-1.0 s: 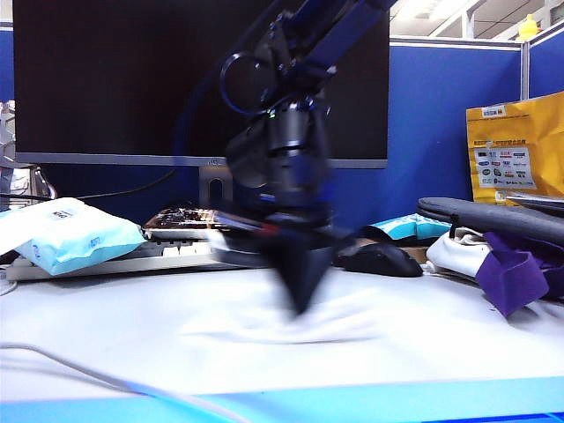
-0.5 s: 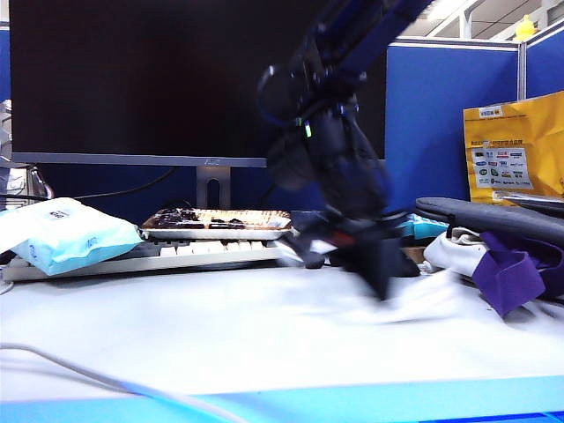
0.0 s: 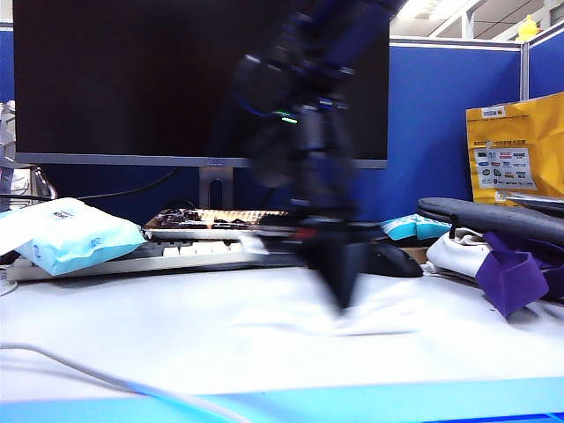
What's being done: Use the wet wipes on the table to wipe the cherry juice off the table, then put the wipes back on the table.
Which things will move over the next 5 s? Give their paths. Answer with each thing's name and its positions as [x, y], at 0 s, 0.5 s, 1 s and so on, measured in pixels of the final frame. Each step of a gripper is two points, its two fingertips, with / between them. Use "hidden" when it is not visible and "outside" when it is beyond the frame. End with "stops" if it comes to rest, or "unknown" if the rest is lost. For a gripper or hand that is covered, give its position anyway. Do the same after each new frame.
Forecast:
white wet wipe: [328, 313] [386, 307] [333, 315] [288, 302] [335, 301] [345, 302] [293, 303] [318, 291] [336, 284] stops
robot's right gripper: [335, 336]/[338, 336] [431, 330]/[434, 328] [313, 351]/[317, 352] [327, 324]/[330, 324] [286, 347]/[290, 347] [326, 333]/[329, 333] [310, 330]/[314, 330] [400, 311]/[402, 309] [311, 243]/[345, 241] [280, 168]/[305, 176] outside

